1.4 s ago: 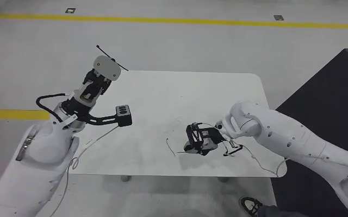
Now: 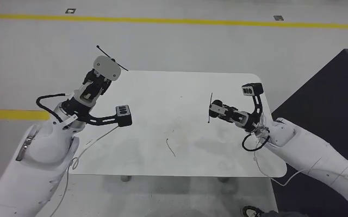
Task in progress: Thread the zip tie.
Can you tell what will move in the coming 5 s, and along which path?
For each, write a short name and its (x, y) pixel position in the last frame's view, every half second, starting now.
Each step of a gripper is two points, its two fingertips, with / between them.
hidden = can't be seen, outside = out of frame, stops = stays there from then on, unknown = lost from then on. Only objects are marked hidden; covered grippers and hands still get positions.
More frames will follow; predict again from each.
black zip tie: (112, 59) (112, 59) (112, 59) (121, 73) (138, 101) (151, 116) (168, 128) (179, 136) (181, 134) (183, 132) (183, 132)
black zip tie: (210, 108) (205, 105) (201, 103) (197, 103) (194, 109) (189, 115) (182, 120) (179, 124) (177, 126) stops
robot's left gripper: (116, 59)/(116, 59) (116, 59)/(116, 59) (116, 59)/(116, 59) (122, 65)/(122, 65) (137, 99)/(137, 99) (164, 139)/(164, 138) (168, 128)/(168, 128) (182, 138)/(182, 138) (189, 137)/(189, 136) (187, 135)/(187, 135) (186, 134)/(186, 134)
robot's right gripper: (209, 106)/(209, 106) (212, 105)/(211, 105) (201, 98)/(201, 98) (198, 99)/(197, 99) (191, 111)/(191, 111) (187, 114)/(187, 114) (182, 118)/(182, 118) (178, 123)/(178, 123) (173, 129)/(173, 129) (174, 128)/(174, 129) (176, 128)/(176, 128)

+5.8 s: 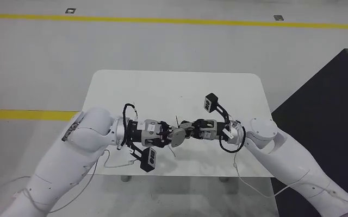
black zip tie: (184, 133) (185, 133) (185, 133) (185, 132) (183, 131) (182, 128) (172, 120) (158, 116) (155, 116) stops
black zip tie: (178, 126) (178, 126) (178, 126) (178, 127) (176, 130) (175, 145) (175, 149) stops
robot's left gripper: (187, 136)/(187, 136) (188, 137)/(188, 136) (187, 135)/(187, 134) (188, 135)/(188, 135) (186, 135)/(186, 134) (186, 134)/(186, 133) (175, 120)/(175, 120) (158, 117)/(158, 117) stops
robot's right gripper: (178, 127)/(178, 127) (178, 127)/(178, 127) (178, 127)/(178, 127) (178, 127)/(178, 127) (178, 127)/(178, 127) (178, 127)/(178, 127) (180, 119)/(180, 135) (183, 116)/(183, 137) (178, 130)/(195, 140) (187, 139)/(211, 139) (179, 146)/(201, 134)

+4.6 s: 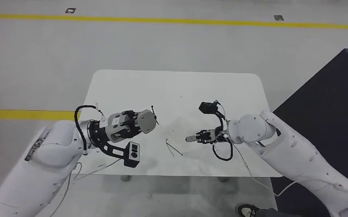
robot's right gripper: (186, 139)/(210, 137) (176, 145)/(197, 133) (175, 151)/(194, 137) (170, 155)/(188, 137) (170, 150)/(175, 143) (167, 151)/(171, 144) stops

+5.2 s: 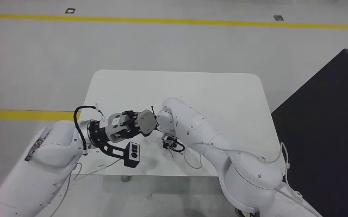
black zip tie: (175, 149) (175, 149) (175, 149) (175, 149) (175, 149) (174, 149) (174, 149) (173, 149) (167, 149) (164, 143) (174, 142)
robot's right gripper: (169, 150)/(171, 147) (169, 145)/(169, 145) (164, 142)/(164, 142) (164, 153)/(167, 148) (169, 152)/(172, 147) (170, 152)/(172, 148) (171, 152)/(173, 148) (172, 151)/(173, 149) (167, 149)/(167, 149) (163, 143)/(163, 143) (177, 140)/(177, 139)

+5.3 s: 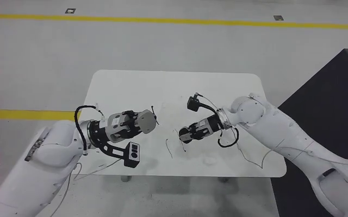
black zip tie: (155, 116) (155, 116) (155, 116) (150, 109) (152, 110) (159, 118) (172, 125) (174, 125) (172, 125) (175, 128) (179, 125)
black zip tie: (181, 141) (178, 136) (197, 116) (200, 113) (201, 110) (202, 107) (194, 113) (193, 115) stops
robot's left gripper: (158, 117)/(158, 117) (158, 117)/(158, 117) (158, 117)/(158, 117) (159, 117)/(159, 117) (158, 117)/(158, 116) (161, 119)/(161, 119) (175, 126)/(175, 126) (180, 123)/(180, 122) (175, 125)/(176, 125) (178, 129)/(178, 128) (182, 125)/(182, 125)
robot's right gripper: (179, 139)/(179, 139) (177, 135)/(177, 135) (196, 114)/(196, 114) (197, 111)/(197, 111) (205, 105)/(205, 105) (203, 103)/(203, 103) (193, 109)/(193, 109) (190, 113)/(189, 113) (193, 113)/(193, 113) stops

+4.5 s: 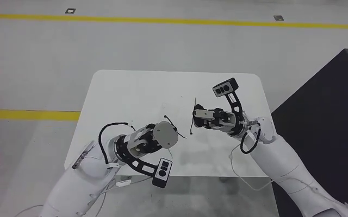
black zip tie: (175, 128) (179, 125) (180, 123) (179, 123) (180, 124) (181, 123) (181, 120) (174, 115) (166, 115) (164, 128) (171, 135)
robot's left gripper: (178, 129)/(178, 128) (182, 125)/(182, 125) (183, 123)/(183, 123) (182, 123)/(182, 123) (183, 125)/(183, 124) (184, 122)/(184, 121) (182, 119)/(182, 119) (177, 115)/(177, 115) (169, 109)/(169, 109) (159, 120)/(160, 119) (169, 128)/(169, 127)

